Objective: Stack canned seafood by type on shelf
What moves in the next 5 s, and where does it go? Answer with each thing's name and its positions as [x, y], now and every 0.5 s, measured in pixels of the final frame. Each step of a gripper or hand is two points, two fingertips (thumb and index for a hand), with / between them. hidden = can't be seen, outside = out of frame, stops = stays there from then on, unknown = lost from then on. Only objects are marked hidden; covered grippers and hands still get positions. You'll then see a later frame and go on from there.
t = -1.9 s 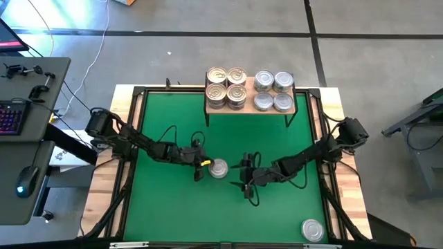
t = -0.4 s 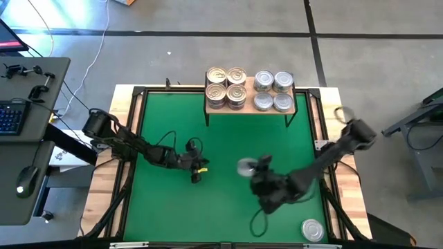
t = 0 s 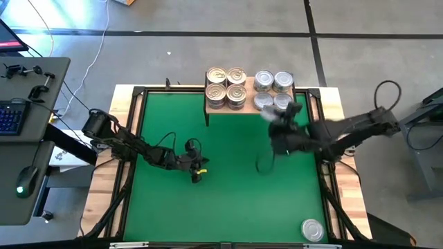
short silver seafood can: [271, 114] hidden hidden hidden hidden hidden hidden hidden [284, 101] stops
short silver seafood can: [312, 230] [312, 230] [312, 230] [312, 230] [312, 230] [312, 230] [312, 230] [312, 230] [312, 230] hidden [262, 198]
robot's right gripper: [271, 117]/[274, 112] [281, 103]/[282, 98] [287, 103]/[288, 98] [287, 107]/[289, 99] [285, 110]/[288, 98] [285, 109]/[290, 96] [279, 136]/[282, 122] [295, 208]/[298, 196] [317, 229]/[317, 229] [310, 230]/[310, 230] [265, 196]/[265, 196]

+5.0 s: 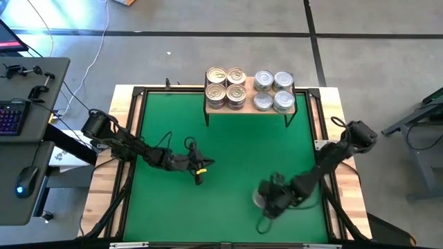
short silver seafood can: [262, 198] [244, 178] [245, 178] [245, 178] [246, 175] [246, 175] [246, 174] [247, 174] [247, 173] [246, 176] [247, 178]
robot's left gripper: [215, 162]/[215, 162] [224, 168]/[224, 168] [238, 174]/[238, 174] [248, 169]/[248, 169] [247, 164]/[247, 164] [247, 165]/[247, 165] [246, 166]/[246, 166] [246, 166]/[246, 166] [246, 166]/[246, 166] [245, 170]/[245, 170] [240, 177]/[240, 177]
robot's right gripper: [265, 196]/[265, 196] [236, 169]/[236, 169] [259, 177]/[259, 177] [263, 180]/[263, 180] [262, 181]/[262, 181] [255, 192]/[256, 183] [247, 183]/[247, 174] [246, 181]/[246, 172] [249, 179]/[250, 170] stops

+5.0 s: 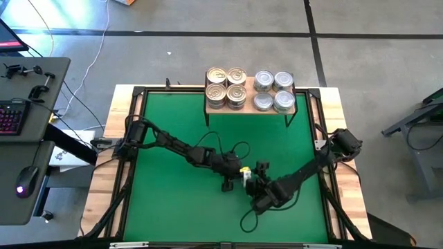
short silver seafood can: [247, 178] [247, 179] [247, 179] [248, 179] [248, 183] [260, 129] [261, 113] [262, 104] [263, 99] stops
robot's left gripper: [240, 177]/[240, 177] [241, 172]/[241, 172] [241, 175]/[241, 175] [247, 175]/[247, 175] [228, 162]/[228, 162] [228, 171]/[228, 171] stops
robot's right gripper: [250, 180]/[251, 170] [256, 181]/[257, 170] [252, 187]/[247, 173] [251, 188]/[245, 175] [252, 185]/[250, 179] [263, 135]/[265, 129] [267, 102]/[269, 97] [264, 104]/[267, 97] [265, 106]/[268, 98] [267, 109]/[270, 98] [266, 120]/[271, 108]

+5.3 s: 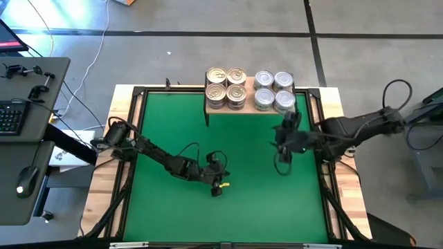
robot's left gripper: [230, 174]/[230, 174] [227, 178]/[227, 178] [217, 167]/[217, 167] [215, 157]/[215, 157] [193, 142]/[193, 142] [184, 142]/[184, 142] [177, 138]/[177, 138] [176, 141]/[176, 141] stops
robot's right gripper: [269, 141]/[272, 128] [282, 163]/[282, 151] [290, 152]/[289, 145] [291, 153]/[288, 146] [283, 151]/[283, 150] [282, 149]/[282, 149] [281, 150]/[281, 150] [280, 150]/[280, 150] [279, 144]/[279, 144] stops

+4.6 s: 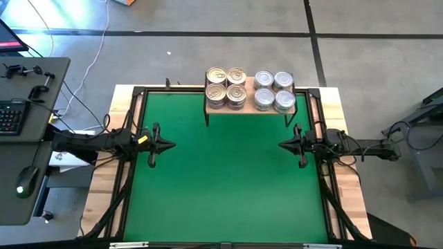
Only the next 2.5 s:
human hand: outside outside outside [21, 226]/[9, 214] [30, 190]/[18, 179] [31, 181]/[22, 171]

